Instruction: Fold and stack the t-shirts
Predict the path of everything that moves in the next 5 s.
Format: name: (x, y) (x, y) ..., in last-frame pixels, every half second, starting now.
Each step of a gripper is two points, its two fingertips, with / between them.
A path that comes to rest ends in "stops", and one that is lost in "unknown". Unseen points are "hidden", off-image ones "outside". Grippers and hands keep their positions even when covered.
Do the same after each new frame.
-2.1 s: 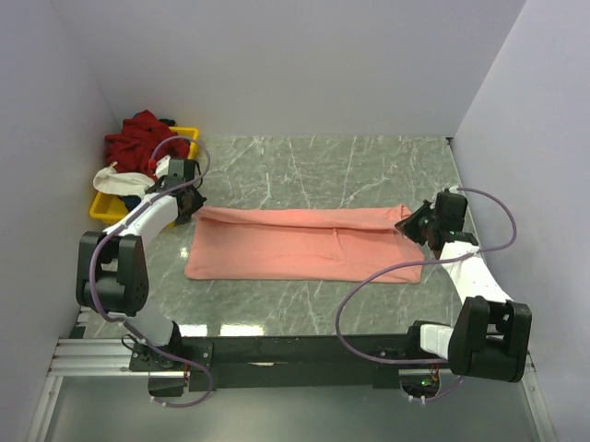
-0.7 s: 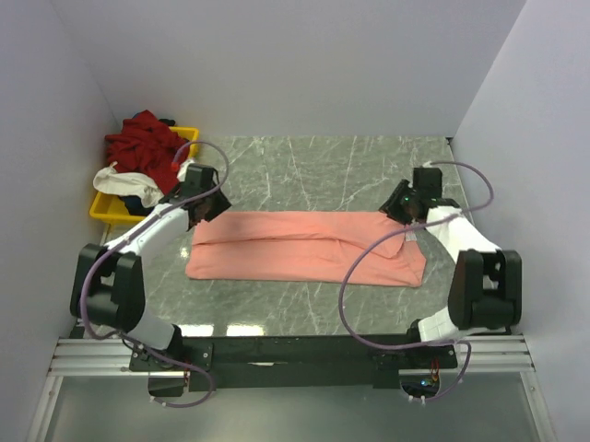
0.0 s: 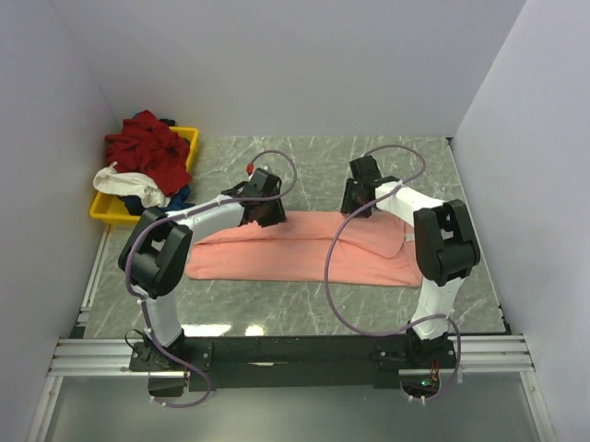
robot's left gripper: (278, 222)/(286, 220) (283, 224)/(290, 222) (287, 227)/(294, 225) (290, 233)/(296, 231) (302, 238)/(313, 238) (340, 244)/(352, 248) (341, 259)/(356, 267) (348, 263)/(356, 268) (346, 261)/(346, 261) (344, 260)/(351, 264) (346, 265)/(356, 271)
robot's right gripper: (344, 213)/(354, 215) (350, 218)/(350, 218) (352, 223)/(352, 223) (348, 254)/(348, 254) (349, 243)/(361, 247) (395, 235)/(406, 242) (393, 236)/(402, 244) (392, 235)/(397, 239) (393, 238)/(393, 238) stops

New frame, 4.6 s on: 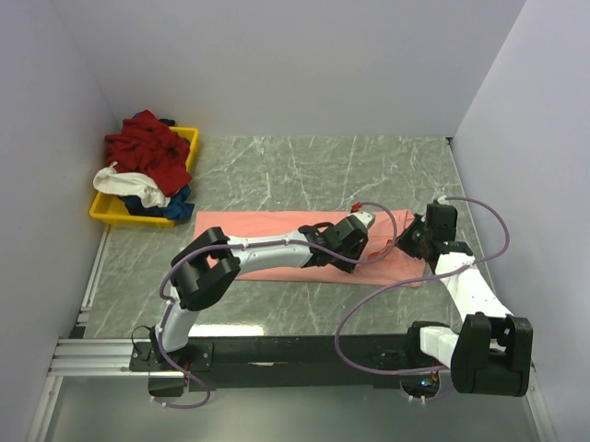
robot's left gripper: (345, 260)/(355, 266) (346, 265)/(353, 269) (343, 260)/(343, 260) (333, 255)/(333, 255) (321, 254)/(332, 259) (283, 255)/(285, 255) (275, 261)/(276, 261) (302, 280)/(303, 280) (328, 233)/(340, 233) (334, 199)/(356, 210) (339, 201)/(359, 216)
robot's right gripper: (394, 241)/(394, 241) (393, 243)/(393, 243) (394, 244)/(394, 244) (387, 259)/(387, 259) (384, 261)/(389, 265) (381, 251)/(386, 256) (378, 229)/(382, 232) (366, 196)/(370, 199) (360, 169)/(369, 174) (396, 184)/(404, 193) (400, 194)/(408, 203)

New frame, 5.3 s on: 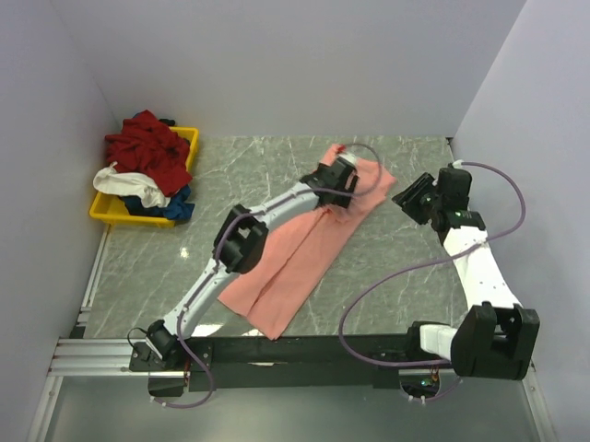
salmon pink t-shirt: (305, 240) (276, 222) (267, 219) (267, 219) (267, 219) (267, 219) (269, 219) (279, 229) (284, 237) (282, 217) (281, 208)
robot's left gripper: (320, 192)/(341, 200) (253, 169)/(273, 161) (260, 183)/(280, 175) (217, 240)/(236, 227) (210, 292)/(225, 278) (214, 302)/(226, 290) (226, 305)/(226, 305) (242, 321)/(242, 321) (255, 332)/(255, 332) (253, 265)/(253, 265) (248, 221)/(248, 221)
robot's right gripper: (393, 198)/(402, 207) (358, 201)/(368, 207) (341, 219)/(351, 224) (309, 282)/(319, 284) (297, 304)/(306, 306) (293, 304)/(300, 307) (298, 305)/(298, 305) (321, 314)/(321, 314) (337, 324)/(337, 324) (318, 253)/(318, 253) (310, 210)/(310, 210)

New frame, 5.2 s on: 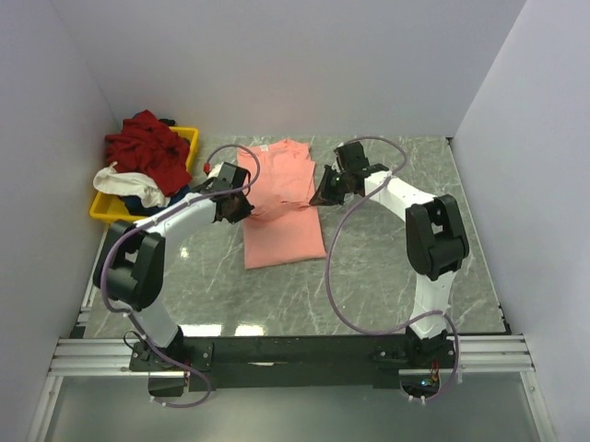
salmon pink t-shirt: (280, 204) (280, 201) (280, 201) (280, 201) (280, 201) (280, 201) (280, 201) (281, 202) (285, 216) (292, 234) (292, 229)
robot's left gripper: (248, 214)/(248, 214) (248, 205)/(250, 204) (251, 204)/(255, 202) (261, 244)/(261, 244) (256, 243)/(258, 241) (250, 262)/(253, 261) (240, 270)/(249, 263) (250, 262)/(253, 259) (253, 277)/(253, 277) (255, 299)/(255, 299) (256, 271)/(256, 271)
robot's right gripper: (311, 203)/(311, 203) (311, 195)/(311, 195) (315, 202)/(322, 205) (317, 243)/(319, 243) (323, 241)/(325, 242) (328, 255)/(330, 256) (325, 253)/(333, 256) (323, 250)/(324, 251) (331, 268)/(331, 268) (339, 297)/(339, 297) (340, 269)/(340, 269)

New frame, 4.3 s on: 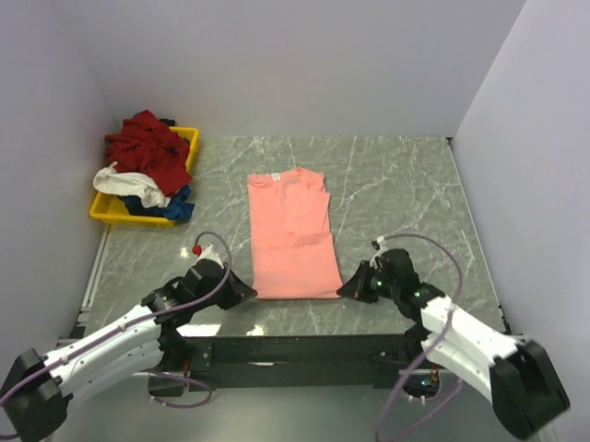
salmon pink t-shirt: (292, 236) (292, 231) (291, 222) (291, 212) (291, 208) (290, 207) (290, 207) (290, 207) (290, 207) (290, 207) (340, 207)
robot's left gripper: (255, 292)/(255, 292) (254, 287)/(254, 287) (247, 229)/(247, 229) (252, 178)/(252, 178) (230, 181)/(241, 172) (269, 198)/(269, 198) (267, 222)/(267, 222) (267, 219)/(267, 219) (265, 201)/(265, 201) stops
robot's right gripper: (338, 292)/(338, 292) (341, 288)/(341, 288) (335, 229)/(335, 229) (323, 178)/(323, 178) (325, 170)/(334, 175) (308, 171)/(313, 173) (307, 178)/(310, 181) (324, 170)/(335, 177) (317, 200)/(332, 204) (320, 205)/(320, 205) (362, 210)/(362, 210)

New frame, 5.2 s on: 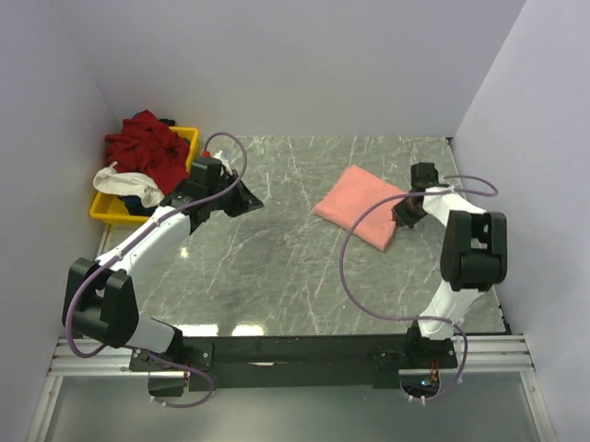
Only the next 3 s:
salmon pink t-shirt: (365, 206) (415, 240) (451, 267) (457, 276) stops
robot's left gripper: (262, 204)/(262, 204) (265, 206)/(265, 206) (270, 209)/(270, 209) (268, 212)/(268, 212) (261, 215)/(261, 215) (241, 231)/(243, 231) (236, 234)/(238, 233)
robot's right gripper: (395, 222)/(395, 222) (441, 265)/(441, 265) (471, 295)/(471, 295) (461, 270)/(464, 299) (383, 227)/(400, 246) (296, 236)/(321, 241) (304, 237)/(330, 239)

